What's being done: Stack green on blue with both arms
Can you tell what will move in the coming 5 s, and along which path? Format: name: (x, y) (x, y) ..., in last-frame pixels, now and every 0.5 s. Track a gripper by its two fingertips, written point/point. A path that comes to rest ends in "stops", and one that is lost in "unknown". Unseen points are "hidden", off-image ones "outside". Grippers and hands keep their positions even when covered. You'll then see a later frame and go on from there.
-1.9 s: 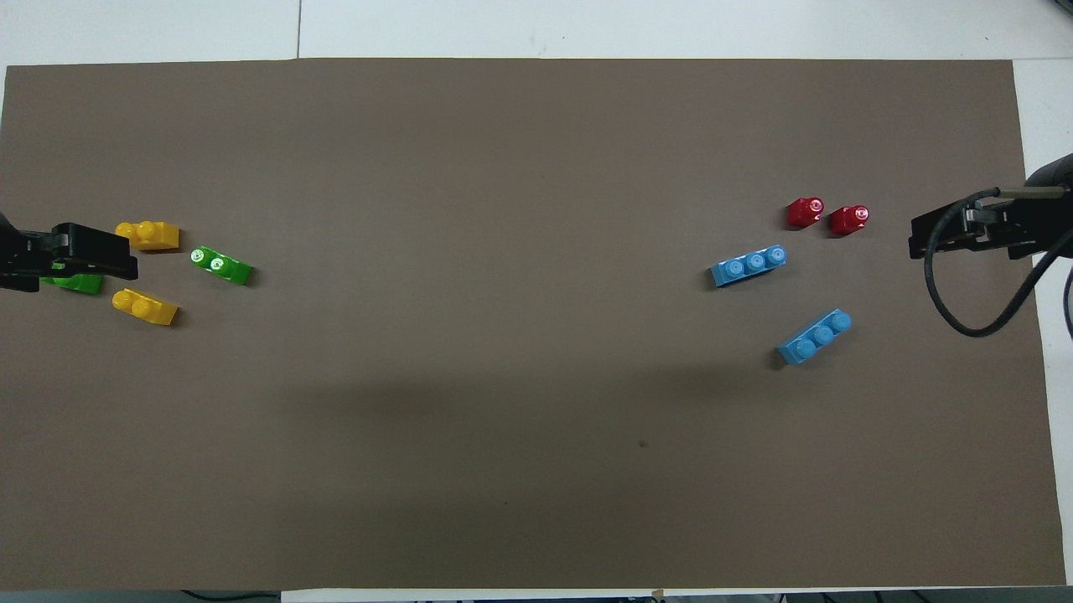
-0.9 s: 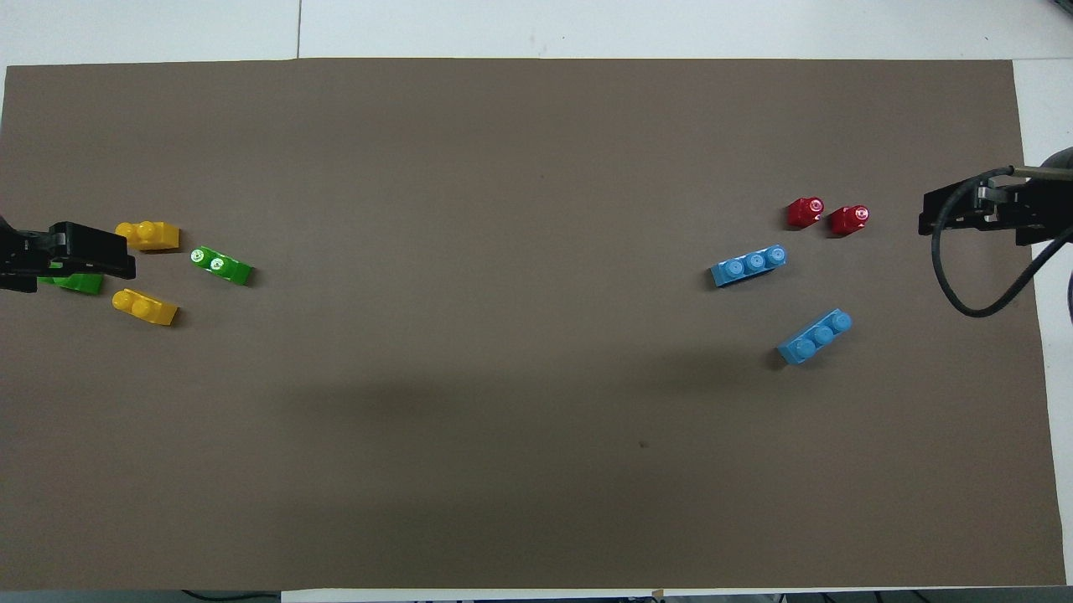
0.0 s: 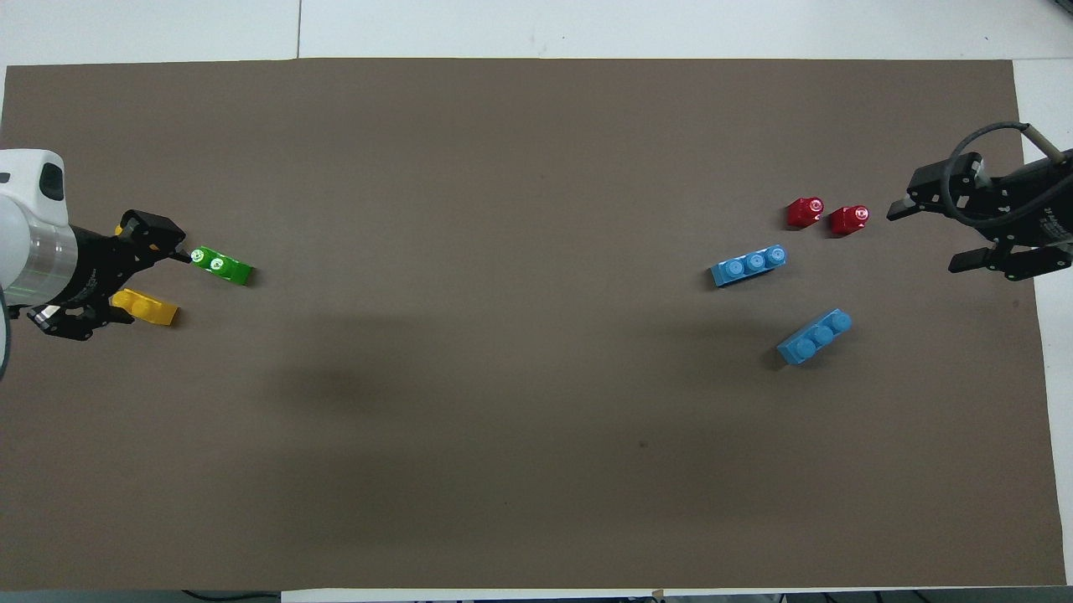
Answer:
green toy brick: (221, 265) (221, 265) (221, 265) (221, 265) (221, 265) (221, 264) (221, 259) (206, 253) (207, 255) (224, 260) (243, 264)
robot's left gripper: (177, 255)/(121, 311) (189, 243)/(153, 301) (179, 227)/(161, 289) (193, 222)/(177, 280) (204, 220)/(187, 277) (208, 224)/(192, 279) (211, 242)/(205, 262) (203, 235)/(197, 256) (183, 246)/(172, 271) (195, 242)/(189, 271) (231, 248)/(228, 277)
robot's right gripper: (956, 262)/(896, 215) (900, 261)/(860, 201) (861, 257)/(832, 191) (836, 256)/(814, 188) (831, 261)/(811, 195) (822, 262)/(802, 199) (810, 285)/(789, 226) (805, 287)/(787, 228) (787, 285)/(769, 227) (783, 283)/(767, 226) (773, 283)/(757, 227)

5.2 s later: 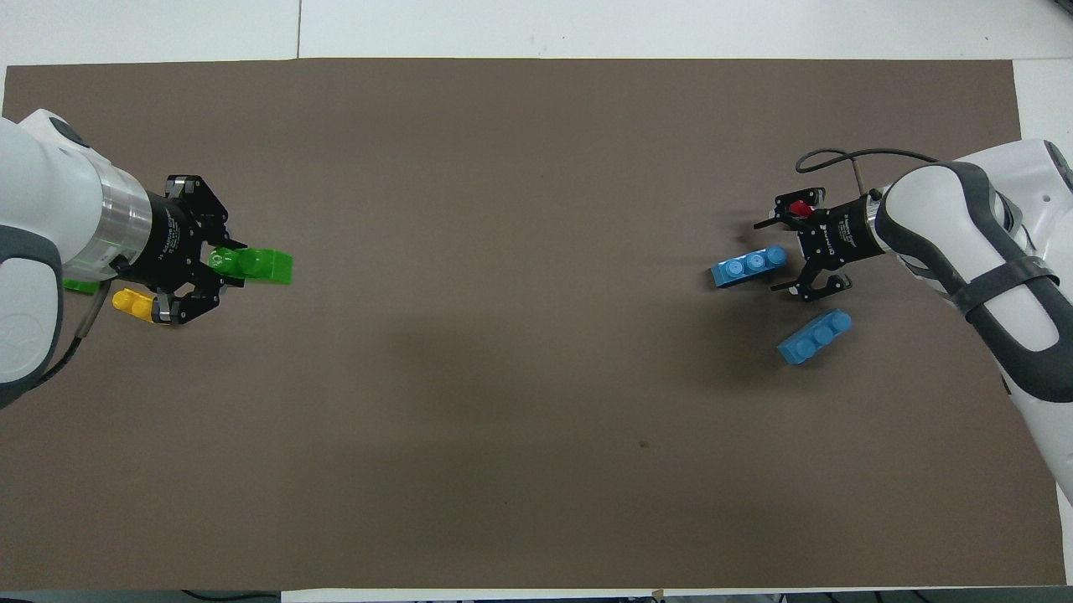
green toy brick: (250, 265) (251, 265) (252, 265) (252, 265) (255, 265) (255, 265) (255, 265) (256, 267) (284, 279) (342, 298) (397, 319)
long blue toy brick: (748, 266) (748, 266) (746, 265) (728, 264) (644, 248) (547, 265) (523, 274) (505, 294) (500, 312) stops
robot's left gripper: (236, 249)/(233, 278) (237, 249)/(234, 279) (237, 249)/(234, 279) (237, 250)/(234, 279) (239, 250)/(237, 280) (240, 251)/(238, 280) (239, 252)/(238, 281) (239, 254)/(239, 284) (267, 268)/(267, 296) (325, 285)/(326, 312) (380, 308)/(383, 335)
robot's right gripper: (772, 285)/(756, 229) (766, 282)/(753, 239) (757, 272)/(751, 251) (743, 273)/(737, 252) (661, 261)/(658, 238) (563, 278)/(561, 255) (538, 285)/(538, 262) (509, 314)/(509, 292) (513, 328)/(512, 306) stops

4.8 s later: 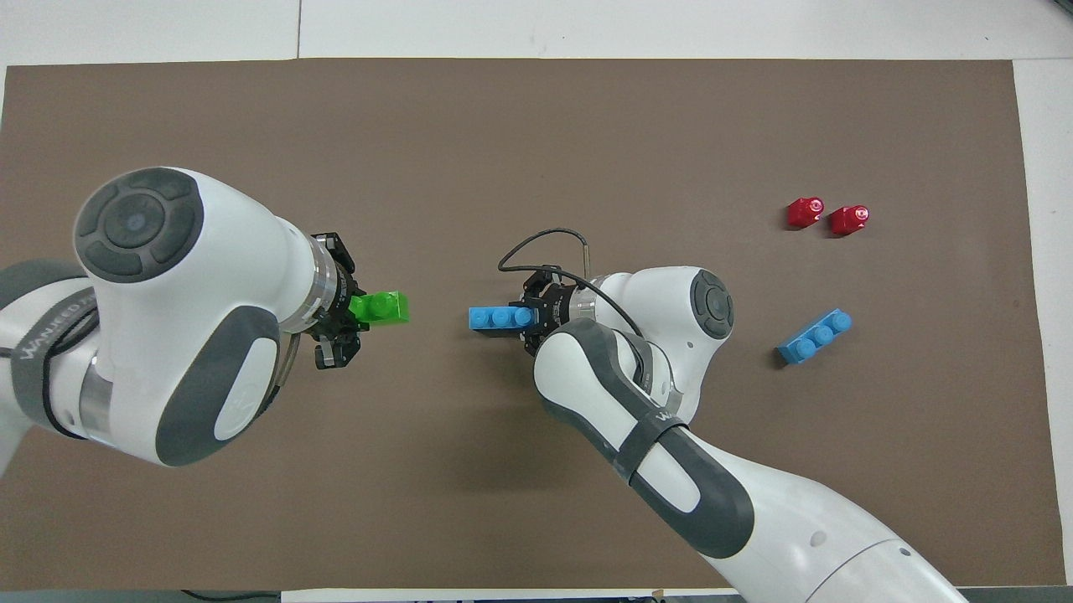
green toy brick: (374, 308) (422, 332) (451, 337) (456, 334) (467, 331) (477, 328) (481, 326) (484, 322) stops
robot's left gripper: (356, 296)/(358, 323) (401, 319)/(405, 345) (431, 327)/(437, 352) (438, 324)/(443, 348) (450, 320)/(454, 344) (460, 316)/(464, 339) (467, 314)/(470, 337) (470, 309)/(473, 332) (468, 304)/(471, 326) (464, 295)/(466, 327) (450, 267)/(454, 329)

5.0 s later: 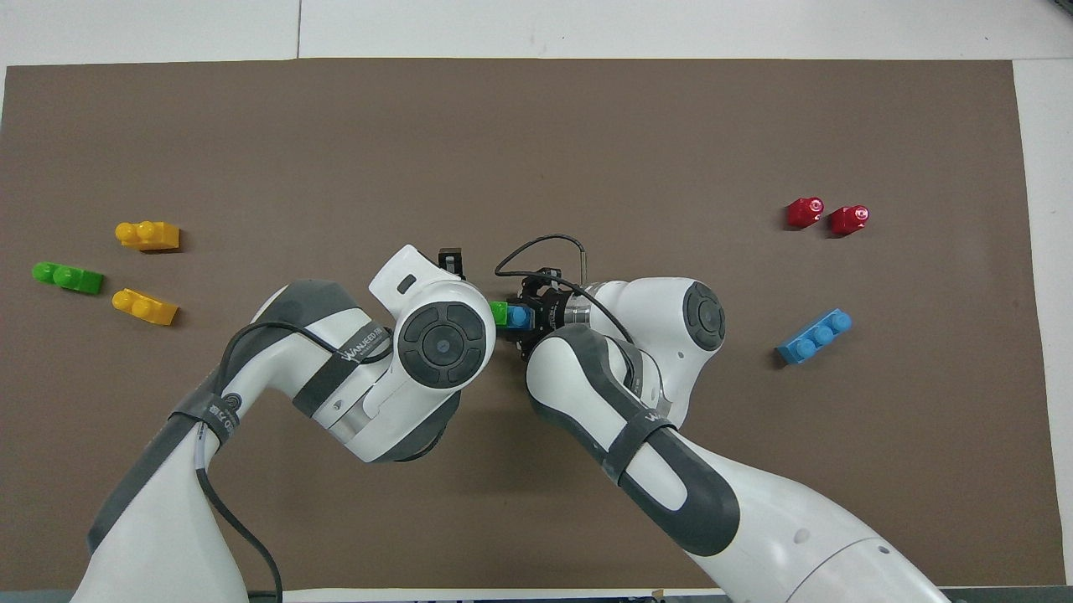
robot's left gripper: (449, 266)/(454, 329) (393, 239)/(400, 308) (287, 209)/(273, 284) (186, 225)/(133, 287) (117, 248)/(36, 281) (100, 251)/(9, 270) (101, 247)/(4, 262) (99, 242)/(1, 257) stops
robot's right gripper: (513, 343)/(513, 297) (517, 342)/(518, 284) (553, 321)/(554, 261) (620, 288)/(608, 226) (736, 238)/(700, 177) (874, 187)/(796, 168) (946, 193)/(860, 198) (955, 229)/(869, 234) (961, 231)/(874, 235) (974, 232)/(884, 238) (974, 237)/(884, 242)

